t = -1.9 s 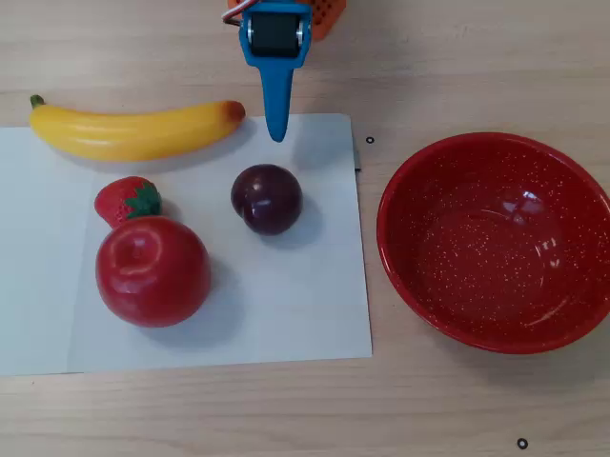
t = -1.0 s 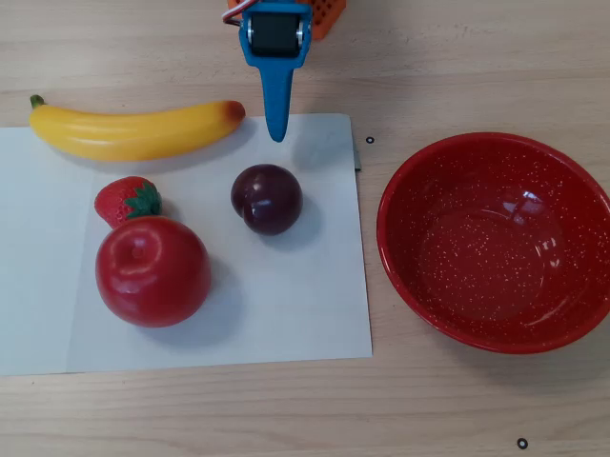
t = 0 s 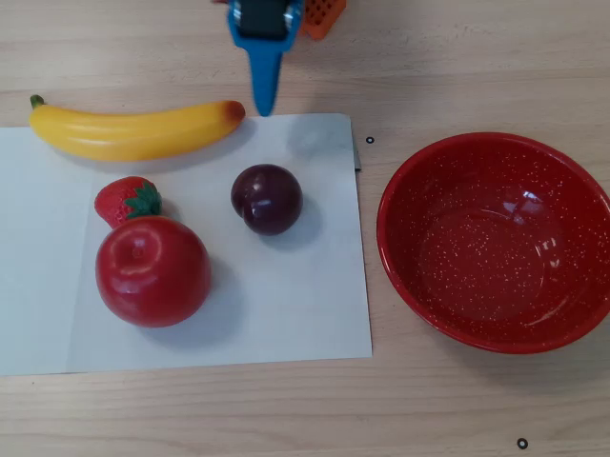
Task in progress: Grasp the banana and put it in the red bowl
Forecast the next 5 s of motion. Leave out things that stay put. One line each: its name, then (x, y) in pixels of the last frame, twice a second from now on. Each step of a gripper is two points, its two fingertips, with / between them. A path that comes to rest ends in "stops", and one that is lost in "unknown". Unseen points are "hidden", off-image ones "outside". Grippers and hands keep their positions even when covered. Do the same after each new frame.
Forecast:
yellow banana: (137, 131) (137, 131) (137, 131) (137, 131) (137, 131) (137, 131) (137, 131) (138, 126) (139, 94) (135, 72) (225, 65)
blue robot gripper: (265, 115)/(266, 109) (228, 63)/(231, 57) (174, 49)/(181, 42) (145, 66)/(152, 45) (108, 131)/(124, 76) (100, 172)/(129, 92) (115, 184)/(141, 110) (123, 172)/(136, 113) (125, 139)/(133, 83) (119, 123)/(127, 64) (229, 125)/(230, 56)

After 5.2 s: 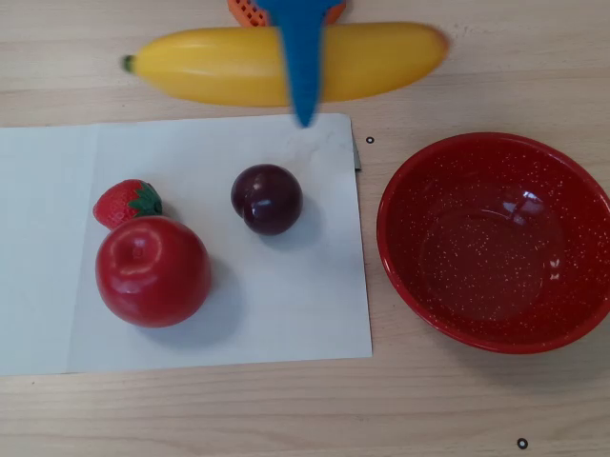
yellow banana: (288, 64) (439, 110) (471, 184) (507, 221) (516, 217) stops
blue robot gripper: (305, 127)/(301, 52) (495, 159)/(440, 87) (523, 223)/(466, 166) (532, 237)/(456, 204) (498, 167)/(481, 161) (401, 129)/(392, 124) (304, 92)/(303, 86) (272, 91)/(272, 85) (281, 114)/(281, 107) (291, 136)/(290, 129) (293, 141)/(292, 133)

